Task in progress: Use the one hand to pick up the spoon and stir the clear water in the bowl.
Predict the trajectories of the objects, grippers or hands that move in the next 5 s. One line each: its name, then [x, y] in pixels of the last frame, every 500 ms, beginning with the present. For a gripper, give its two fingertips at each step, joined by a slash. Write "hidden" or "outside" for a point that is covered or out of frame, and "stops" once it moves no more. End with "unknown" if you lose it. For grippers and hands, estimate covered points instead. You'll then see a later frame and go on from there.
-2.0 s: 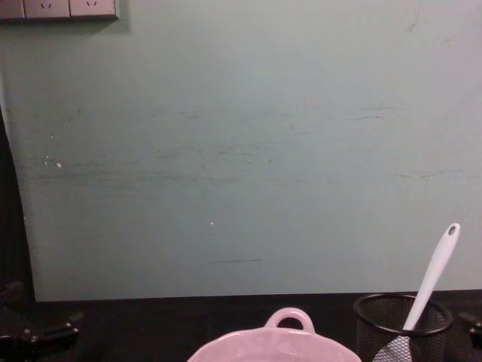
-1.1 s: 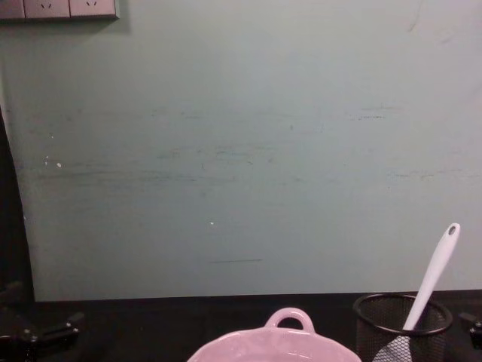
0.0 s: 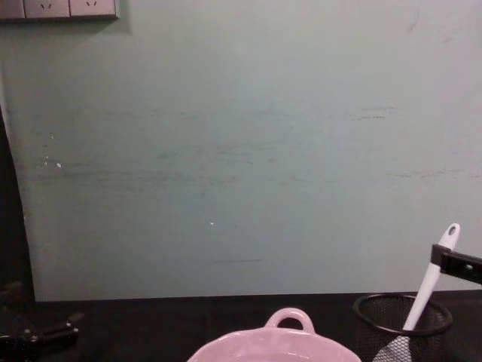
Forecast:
white spatula spoon: [416, 313] [416, 313] [416, 313] [417, 313] [418, 307] [413, 267] [400, 228] [399, 202] [383, 188] [357, 181] [281, 226]
robot's right gripper: [436, 253]/outside [418, 229]/[464, 251] [419, 226]/[456, 253] [430, 236]/[448, 249] [444, 230]/[449, 234] [414, 180]/[421, 181] [392, 130]/[398, 130] [389, 100]/[396, 100] [390, 102]/[396, 101] [366, 89]/[372, 89] [256, 130]/[263, 130]

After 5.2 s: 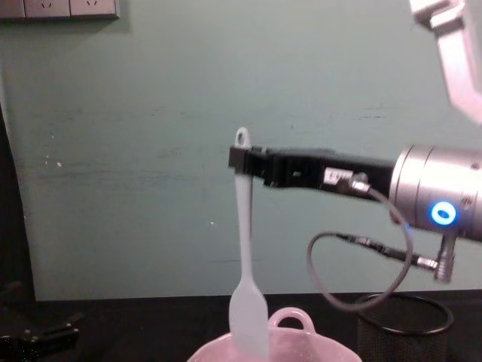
white spatula spoon: [246, 249] [234, 281] [223, 309] [230, 306] [240, 309] [250, 312] [224, 296] [256, 286] [262, 290] [235, 298] [233, 297]
robot's right gripper: [235, 159]/[242, 158] [225, 211]/[231, 208] [207, 220]/[214, 217] [234, 206]/[241, 204] [276, 212]/[283, 210] [238, 221]/[245, 219] [203, 208]/[210, 206] [243, 199]/[250, 198] [277, 205]/[284, 203] [227, 224]/[234, 222] [215, 211]/[222, 209]

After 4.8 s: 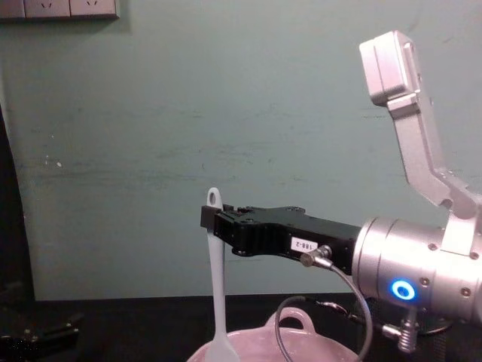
white spatula spoon: [219, 303] [255, 289] [285, 302] [246, 317] [222, 300] [253, 292] [240, 298] [227, 304] [236, 296] [272, 292] [273, 305]
robot's right gripper: [208, 214]/[215, 212] [244, 205]/[250, 204] [275, 213]/[281, 211] [232, 230]/[239, 228] [207, 210]/[214, 209] [257, 207]/[264, 206] [275, 211]/[282, 210] [230, 223]/[237, 222] [214, 210]/[221, 209] [266, 204]/[272, 202] [267, 221]/[274, 219]

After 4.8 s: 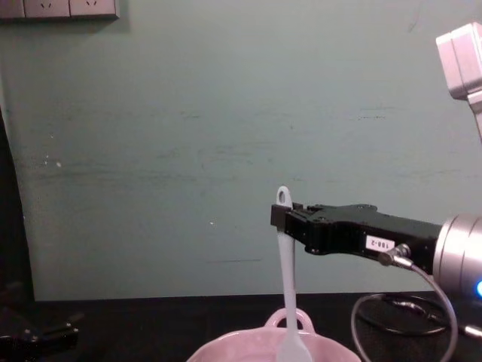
white spatula spoon: [290, 302] [244, 311] [254, 293] [272, 291] [279, 261] [312, 201] [385, 205] [398, 241] [401, 280] [403, 301] [405, 300]
robot's right gripper: [277, 213]/[284, 211] [229, 220]/[236, 218] [230, 202]/[237, 200] [267, 203]/[274, 202] [274, 186]/[281, 185] [307, 101]/[313, 101] [391, 112]/[396, 113] [409, 165]/[414, 167] [402, 214]/[407, 216] [412, 225]/[416, 227] [416, 222]/[421, 224]

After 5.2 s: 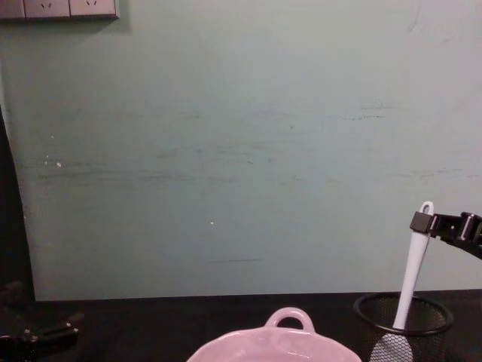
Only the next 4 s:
white spatula spoon: [405, 299] [409, 302] [411, 304] [414, 306] [419, 310] stops
robot's right gripper: [418, 220]/[422, 223] [421, 224]/[425, 226] [419, 230]/[424, 233] [426, 209]/[449, 220] [455, 178]/outside outside [480, 289]/outside [453, 297]/outside [454, 293]/outside

